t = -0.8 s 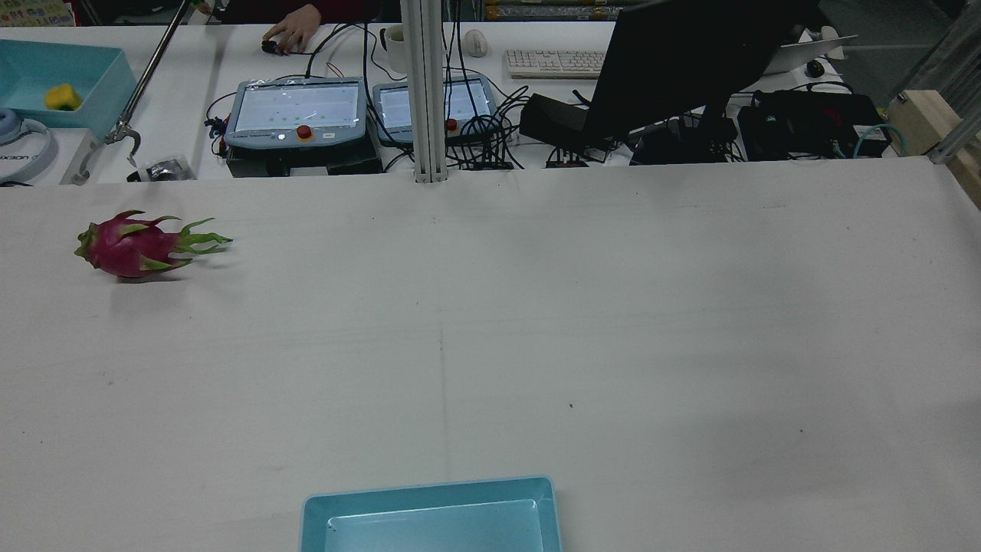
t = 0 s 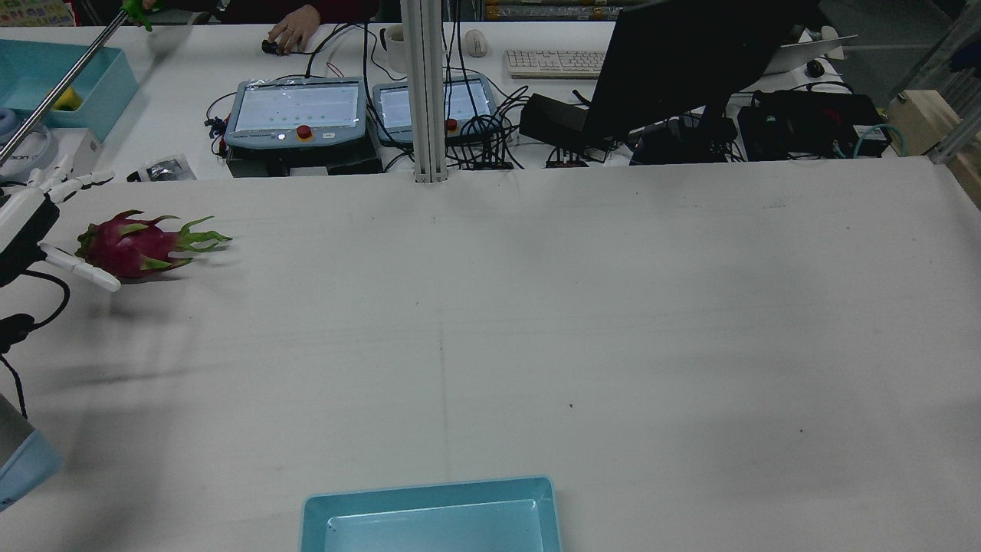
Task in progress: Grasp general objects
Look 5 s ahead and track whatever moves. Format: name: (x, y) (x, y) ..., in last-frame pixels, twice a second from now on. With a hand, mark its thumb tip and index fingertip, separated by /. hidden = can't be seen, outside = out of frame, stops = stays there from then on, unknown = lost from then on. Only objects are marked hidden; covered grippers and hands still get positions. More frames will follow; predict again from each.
pink dragon fruit: (141, 245) (144, 245) (148, 245) (156, 245) (159, 246) (159, 247) (160, 248) (161, 251) (162, 256) (170, 270) (176, 278)
white five-fingered robot hand: (118, 287)/(112, 178) (149, 298)/(136, 195) (179, 309)/(161, 213) (186, 289)/(162, 211) (188, 281)/(166, 214) (192, 278)/(172, 219) (194, 279)/(174, 222) (198, 280)/(176, 227) (201, 281)/(178, 233) (210, 277)/(180, 248) (206, 255)/(178, 243)

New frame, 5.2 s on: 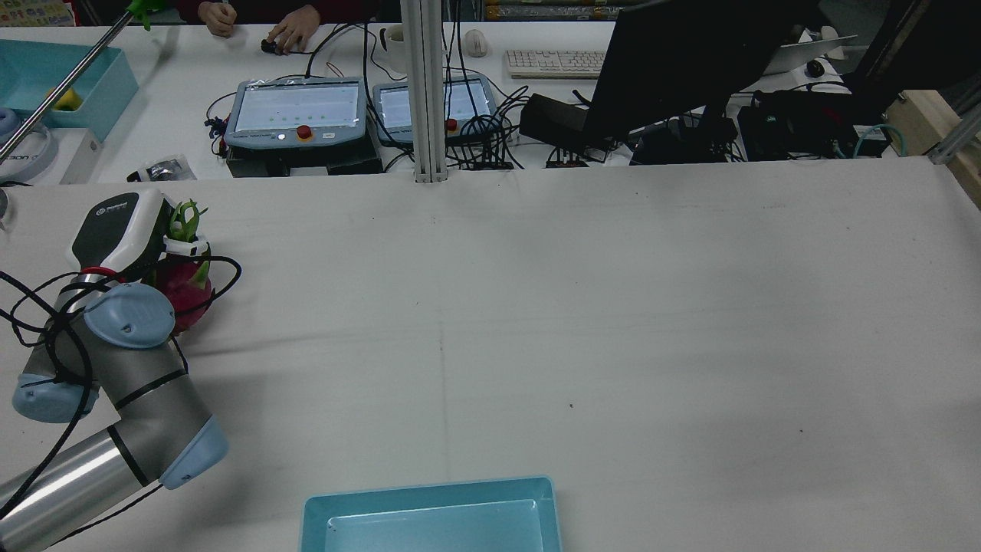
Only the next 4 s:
pink dragon fruit: (179, 279) (182, 276) (187, 276) (246, 296) (305, 315) (350, 316) (384, 347) (429, 431) (451, 492)
white five-fingered robot hand: (207, 247)/(178, 236) (208, 242)/(179, 232) (215, 242)/(189, 230) (278, 258)/(253, 243) (341, 274)/(317, 255) (388, 270)/(361, 245) (423, 297)/(405, 267) (479, 381)/(472, 346) (510, 448)/(503, 409)

